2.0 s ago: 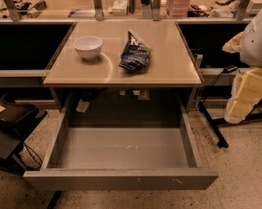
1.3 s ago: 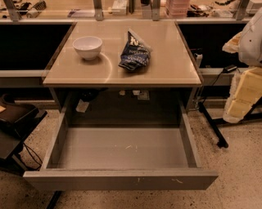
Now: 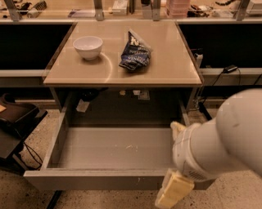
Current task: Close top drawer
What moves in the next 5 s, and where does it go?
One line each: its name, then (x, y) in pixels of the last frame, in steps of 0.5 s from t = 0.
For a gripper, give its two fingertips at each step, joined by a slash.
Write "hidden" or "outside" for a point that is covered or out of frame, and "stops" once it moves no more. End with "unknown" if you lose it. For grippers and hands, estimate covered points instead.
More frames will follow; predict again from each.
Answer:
white gripper with yellow padded fingers: (161, 205)/(173, 124) (163, 207)/(174, 136) (169, 207)/(177, 150) (182, 207)/(188, 183) outside (174, 205)/(184, 172) (156, 191)/(175, 134) (165, 199)/(187, 141) (184, 207)/(205, 170) (188, 207)/(205, 190) (166, 207)/(184, 191)

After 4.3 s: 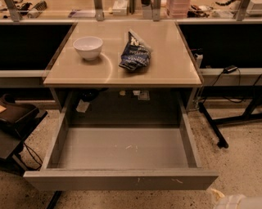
grey top drawer: (122, 139) (122, 139) (122, 139) (123, 136) (124, 120) (124, 120) (124, 118) (124, 114) stops
white gripper with yellow padded fingers: (196, 207)/(212, 190) (173, 207)/(191, 190) (151, 207)/(170, 191) (134, 207)/(155, 187) (132, 202)/(155, 164) (132, 194)/(154, 158) (128, 180)/(148, 145) (121, 162)/(140, 128) (109, 146)/(129, 114) (115, 169)/(135, 142) (121, 193)/(142, 169)

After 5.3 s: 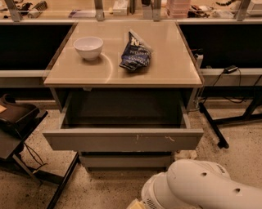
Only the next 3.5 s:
grey top drawer: (124, 113) (124, 113) (124, 113) (124, 112) (124, 109) (124, 106) (125, 101) (125, 98)
white gripper with yellow padded fingers: (124, 207)/(146, 188) (127, 197)/(149, 174) (130, 185)/(151, 160) (133, 175)/(153, 148) (133, 168)/(154, 142) (134, 161)/(154, 137) (133, 152)/(152, 128) (132, 145)/(151, 122)

